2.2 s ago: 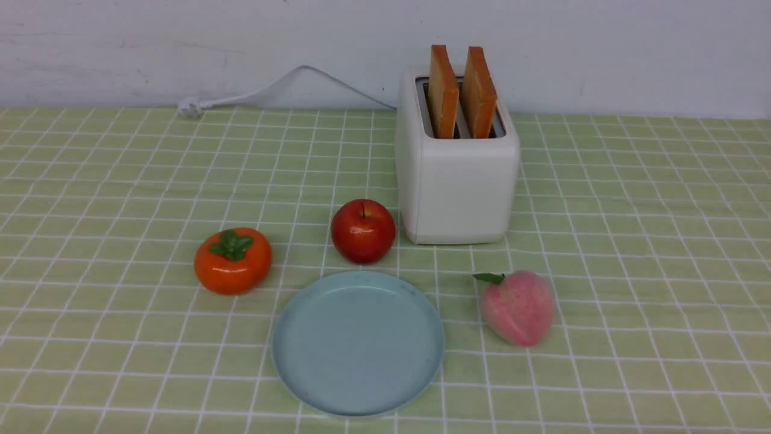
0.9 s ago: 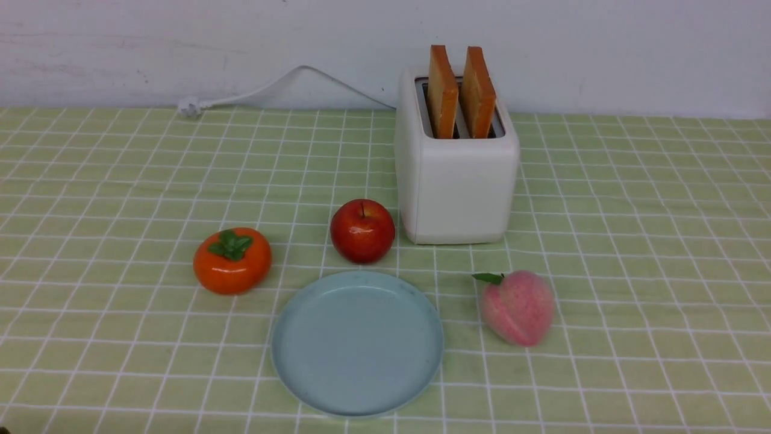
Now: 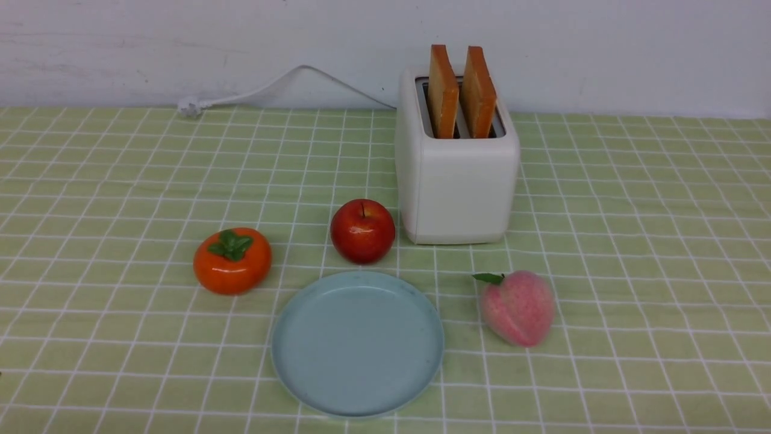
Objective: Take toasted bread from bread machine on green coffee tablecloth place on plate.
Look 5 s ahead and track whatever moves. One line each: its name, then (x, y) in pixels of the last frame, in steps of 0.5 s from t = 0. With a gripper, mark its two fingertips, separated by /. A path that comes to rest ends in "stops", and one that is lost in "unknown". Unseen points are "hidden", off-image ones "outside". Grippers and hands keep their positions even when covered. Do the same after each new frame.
slice of toasted bread: (443, 99) (443, 99) (443, 99) (443, 99) (443, 99) (443, 99) (443, 99) (442, 97) (447, 66) (435, 102) (385, 309)
robot's left gripper: outside (63, 324)/(63, 324) (212, 216)/(212, 216) (394, 112)/(395, 112) (423, 107)/(430, 108) (424, 96)/(470, 105) (445, 85)/(489, 93) (432, 89)/(456, 91) (440, 62)/(451, 63) outside (372, 253)/(383, 253)

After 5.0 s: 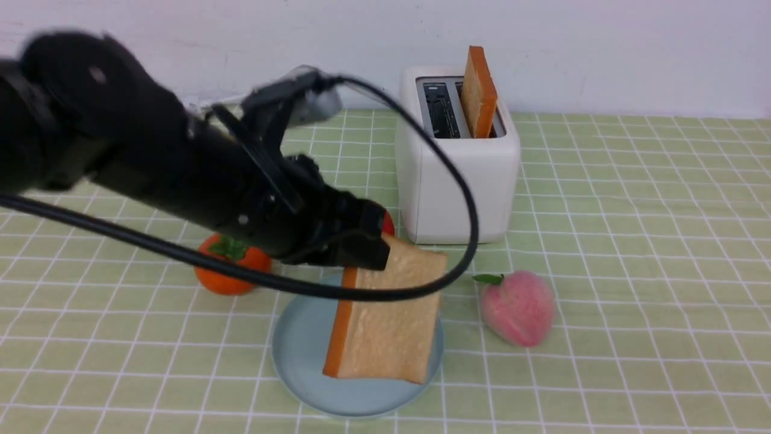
slice of toasted bread: (385, 309) (389, 316) (368, 328) (342, 352) stops
slice of toasted bread: (479, 99) (479, 99) (479, 99) (479, 99) (479, 99) (479, 99) (479, 99) (483, 82) (493, 39) (429, 154) (342, 295)
robot's left gripper: (372, 253)/(383, 253) (370, 272)/(380, 270) (320, 295)/(373, 291) (254, 283)/(305, 283) (172, 254)/(172, 254) (86, 399)/(86, 399) (79, 380)/(79, 380) (83, 388)/(83, 388) stops
robot's right gripper: outside outside outside (764, 365)/(766, 364) (688, 292)/(689, 292) (552, 120)/(557, 119) (472, 88)/(521, 85) (479, 103)/(495, 101) (512, 9)/(524, 8) (509, 158)/(519, 157) (361, 266)/(370, 266)

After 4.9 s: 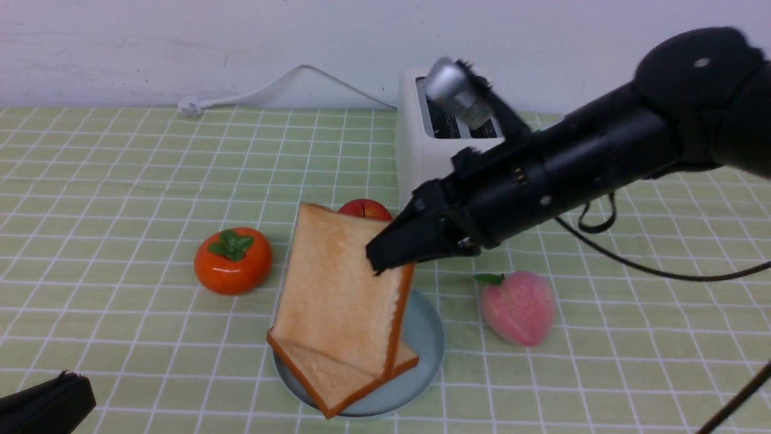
slice of toasted bread: (343, 292) (339, 309) (355, 316) (367, 329) stops
robot's left gripper: (83, 389)/(83, 389) (83, 390)/(84, 391) (83, 390)/(85, 392) (82, 390)/(86, 392) (82, 390)/(82, 390) (82, 390)/(82, 390) (83, 390)/(83, 390) (82, 391)/(84, 392) (82, 390)/(85, 392) (81, 390)/(85, 392) (3, 396)/(3, 396)
robot's right gripper: (375, 253)/(384, 254) (358, 282)/(367, 283) (374, 285)/(414, 287) (537, 210)/(556, 205) outside outside outside outside stops

